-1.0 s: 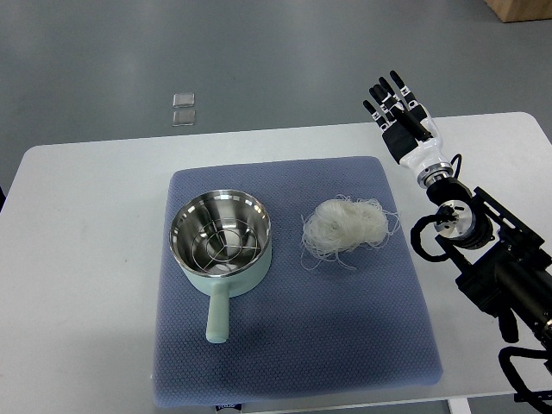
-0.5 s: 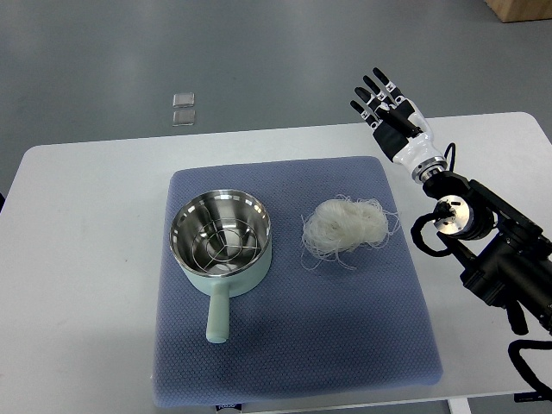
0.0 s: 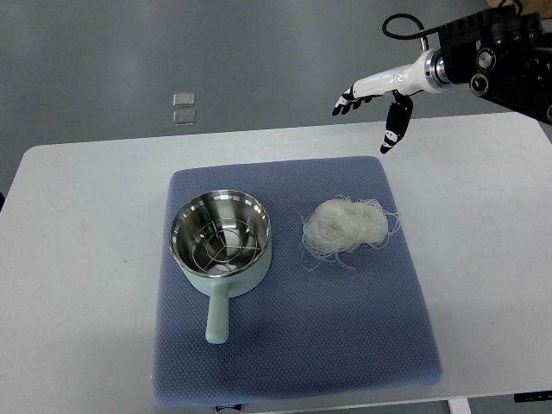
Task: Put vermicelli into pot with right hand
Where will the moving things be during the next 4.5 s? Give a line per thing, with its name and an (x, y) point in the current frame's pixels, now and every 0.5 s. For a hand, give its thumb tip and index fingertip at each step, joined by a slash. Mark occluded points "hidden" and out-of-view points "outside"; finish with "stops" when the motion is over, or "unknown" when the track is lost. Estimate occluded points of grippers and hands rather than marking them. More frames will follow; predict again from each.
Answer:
white vermicelli bundle: (347, 226) (347, 226) (347, 227) (351, 227) (344, 174) (253, 162) (208, 186) (226, 198) (227, 225) (227, 231)
black and white robot hand: (383, 152)/(334, 113) (351, 189)/(307, 154) (353, 230)/(314, 193) (351, 241)/(327, 205) (338, 182)/(319, 146) (246, 170)/(220, 131) (201, 194)/(174, 156) (219, 205)/(199, 171) (219, 220)/(178, 175) (179, 185)/(138, 129)

